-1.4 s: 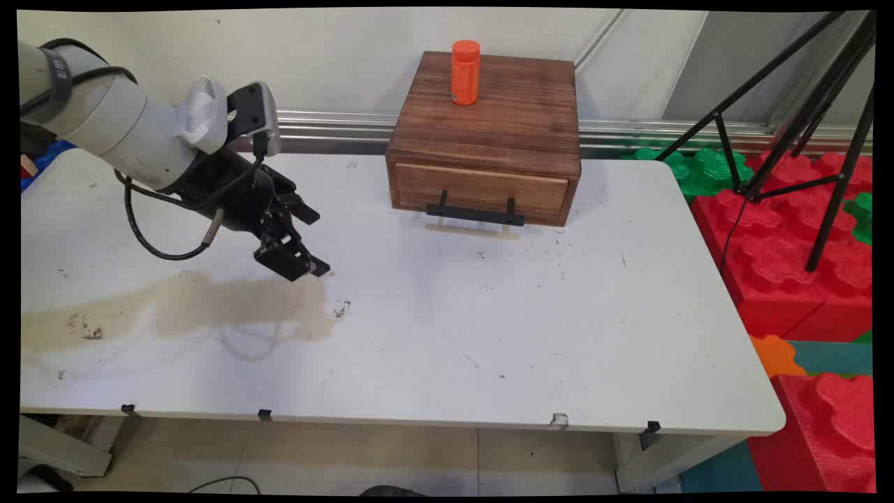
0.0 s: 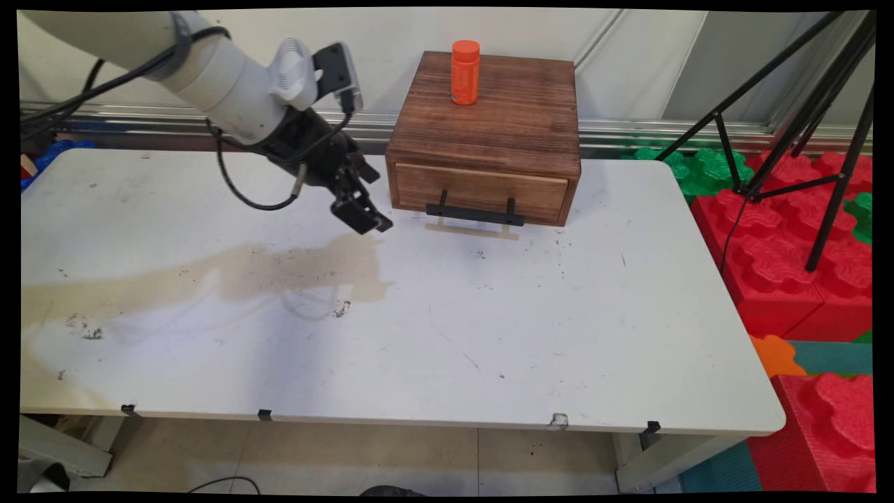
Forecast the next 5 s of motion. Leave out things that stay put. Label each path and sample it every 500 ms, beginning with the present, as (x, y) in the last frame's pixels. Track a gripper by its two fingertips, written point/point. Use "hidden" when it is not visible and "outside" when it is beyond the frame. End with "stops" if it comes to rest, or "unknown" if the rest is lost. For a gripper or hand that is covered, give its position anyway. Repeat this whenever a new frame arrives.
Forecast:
wooden drawer with black handle: (485, 162) (485, 162) (485, 162) (485, 162) (485, 162) (485, 162) (485, 162) (483, 167) (482, 177) (481, 188) (480, 197)
black robot gripper: (388, 225)/(376, 177) (418, 224)/(408, 175) (441, 224)/(432, 173) (455, 228)/(447, 179) (468, 233)/(462, 185) (476, 241)/(471, 194) (481, 253)/(476, 205) (482, 266)/(478, 217) (479, 281)/(476, 231) (475, 295)/(472, 245) (469, 311)/(466, 259)

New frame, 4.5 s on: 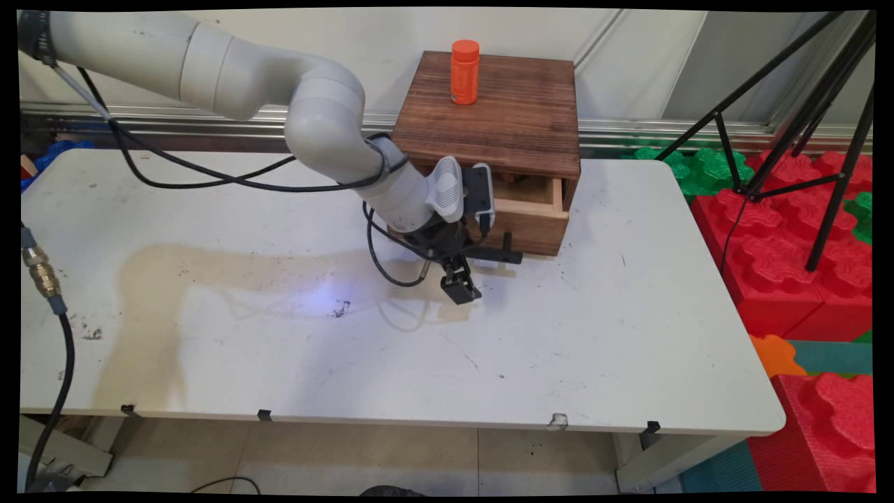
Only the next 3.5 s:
wooden drawer with black handle: (481, 189) (479, 198) (478, 208) (477, 220) (475, 232) (474, 243) (473, 253) (472, 257)
black robot gripper: (475, 296)/(472, 246) (469, 312)/(466, 260) (462, 328)/(460, 274) (459, 346)/(457, 289) (458, 365)/(457, 307) (457, 384)/(456, 324) (455, 398)/(454, 337) (454, 405)/(453, 344)

